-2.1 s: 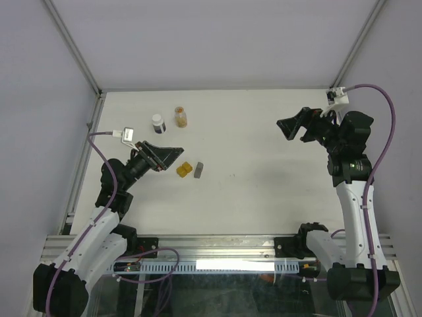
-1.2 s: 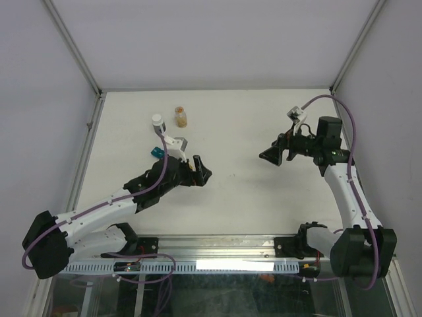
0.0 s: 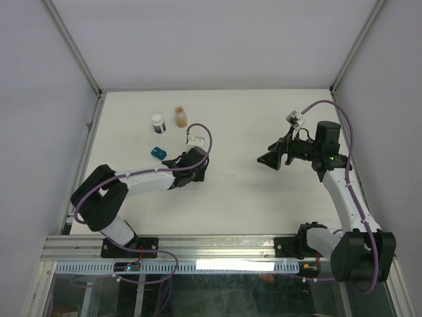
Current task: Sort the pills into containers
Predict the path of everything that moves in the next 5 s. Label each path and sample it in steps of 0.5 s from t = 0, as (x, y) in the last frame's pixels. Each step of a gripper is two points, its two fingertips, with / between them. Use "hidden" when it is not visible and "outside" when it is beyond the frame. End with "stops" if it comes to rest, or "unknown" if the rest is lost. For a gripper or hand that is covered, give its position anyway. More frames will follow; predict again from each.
grey pill box: hidden hidden hidden (235, 172) (236, 172) (237, 171) (237, 172) (242, 175) (248, 175) (249, 178) (248, 181)
robot's left gripper: (193, 172)/(201, 173) (198, 172)/(203, 174) (226, 174)/(228, 179) (233, 171)/(234, 177) (235, 170)/(236, 175) (235, 169)/(236, 174) (229, 159)/(239, 181) (217, 171)/(228, 190) (230, 182)/(231, 182) (240, 184)/(239, 180) (245, 183)/(245, 180)
robot's right gripper: (258, 158)/(268, 148) (256, 160)/(265, 149) (248, 167)/(253, 158) (241, 173)/(244, 164) (238, 177)/(241, 169) (238, 176)/(240, 171) (239, 177)/(240, 172) (243, 181)/(243, 173) (250, 181)/(250, 172) (251, 184)/(250, 174) (250, 188)/(248, 177)

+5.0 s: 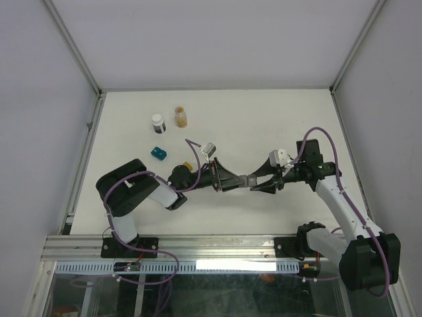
grey pill box: (248, 181) (247, 182) (245, 183) (247, 182) (247, 182) (247, 183) (246, 185) (246, 188) (246, 189) (246, 190) (242, 187)
robot's left gripper: (245, 183)/(245, 180) (245, 183)/(245, 182) (242, 183)/(243, 182) (243, 182)/(245, 182) (243, 182)/(245, 182) (243, 183)/(245, 183) (243, 184)/(245, 184) (242, 188)/(244, 188) (242, 189)/(244, 189) (242, 189)/(244, 190) (235, 188)/(237, 188)
robot's right gripper: (250, 188)/(248, 177) (251, 197)/(248, 175) (252, 196)/(250, 173) (250, 193)/(248, 175) (249, 189)/(248, 177) (249, 189)/(248, 178) (249, 189)/(250, 177) (251, 175)/(255, 164) (251, 173)/(254, 166) (250, 179)/(252, 172) (253, 177)/(259, 162)

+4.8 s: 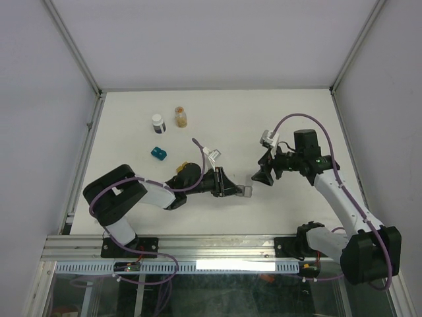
grey pill box: (245, 190) (236, 181) (233, 178) stops
robot's left gripper: (239, 189)/(241, 189) (231, 183)/(233, 183) (226, 179)/(233, 178) (214, 177)/(221, 177) (213, 174)/(213, 174) (219, 180)/(220, 180) (221, 181)/(222, 181) (222, 181)/(223, 182) (211, 173)/(216, 174) (178, 136)/(200, 138) (155, 118)/(177, 116)
robot's right gripper: (252, 177)/(258, 163) (254, 176)/(260, 161) (254, 176)/(260, 161) (254, 176)/(260, 161) (255, 176)/(261, 160) (255, 176)/(261, 160) (255, 176)/(261, 160) (255, 176)/(261, 161) (255, 176)/(261, 161) (261, 172)/(270, 154) (263, 170)/(274, 152)

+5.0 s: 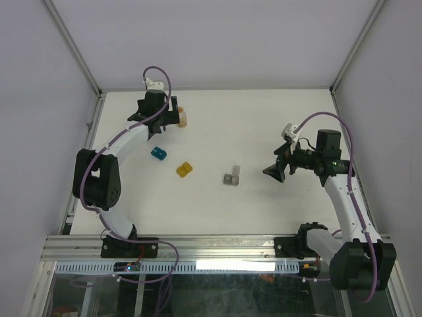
clear bottle of yellow pills: (181, 117) (181, 117) (181, 117) (181, 117) (181, 117) (181, 117) (190, 123) (218, 142) (239, 173) (248, 169) (249, 171)
robot's left gripper: (153, 119)/(175, 117) (147, 122)/(167, 121) (149, 124)/(167, 123) (161, 112)/(177, 110) (173, 117)/(189, 116) (175, 114)/(189, 114) (178, 114)/(188, 114) (210, 133)/(218, 133) (229, 166)/(234, 168) (238, 164)/(244, 165) (240, 164)/(246, 164)
robot's right gripper: (263, 170)/(274, 152) (263, 171)/(273, 154) (263, 171)/(273, 154) (263, 171)/(273, 154) (263, 171)/(273, 154) (263, 171)/(273, 154) (263, 171)/(273, 154) (259, 170)/(264, 151) (252, 174)/(251, 150) (247, 180)/(246, 157) (239, 179)/(239, 164)

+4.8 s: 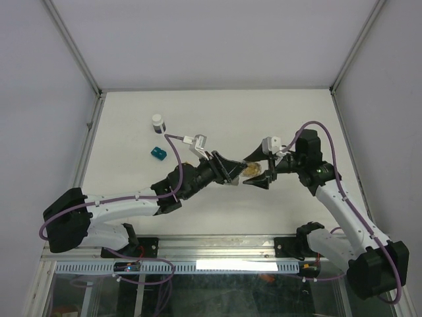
clear bottle of yellow pills: (250, 169) (248, 172) (248, 175) (248, 177) (249, 178) stops
robot's left gripper: (239, 163)/(246, 164) (240, 165)/(246, 164) (225, 161)/(238, 172) (229, 172)/(236, 201) (232, 168)/(239, 197) (231, 171)/(237, 200) (236, 169)/(241, 191) (236, 170)/(239, 186) (238, 172)/(240, 186) (239, 174)/(241, 184) (238, 175)/(241, 183)
robot's right gripper: (242, 181)/(242, 162) (239, 179)/(239, 164) (242, 183)/(240, 170) (244, 185)/(242, 172) (244, 188)/(242, 175) stops

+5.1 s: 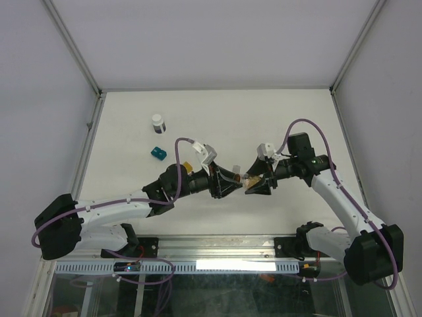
robot's left gripper: (237, 176)/(242, 183) (232, 171)/(246, 184) (223, 164)/(231, 188) (236, 166)/(239, 187) (238, 170)/(240, 182) (240, 171)/(242, 179) (238, 168)/(244, 171) (228, 166)/(244, 169) (226, 168)/(234, 194) (240, 171)/(242, 193) (241, 180)/(241, 187)

